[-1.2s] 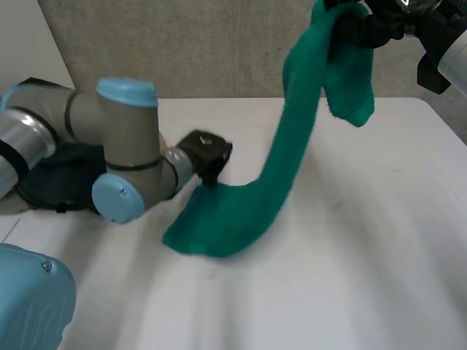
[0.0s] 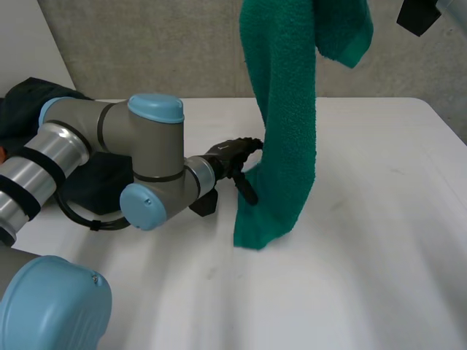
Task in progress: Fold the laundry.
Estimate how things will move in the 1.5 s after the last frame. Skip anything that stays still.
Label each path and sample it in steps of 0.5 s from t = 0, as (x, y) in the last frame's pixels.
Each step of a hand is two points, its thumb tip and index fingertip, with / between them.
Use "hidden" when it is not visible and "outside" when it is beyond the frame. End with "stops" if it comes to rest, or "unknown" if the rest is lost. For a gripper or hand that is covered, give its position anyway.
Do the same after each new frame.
green towel: (289, 106) (286, 109) (273, 117) (264, 206)
left robot hand: (254, 202)/(263, 147) (251, 184)/(262, 158) (179, 111)/(182, 83) (184, 206)/(191, 166)
right robot hand: outside outside (349, 105)/(349, 76) (346, 211)/(331, 168)

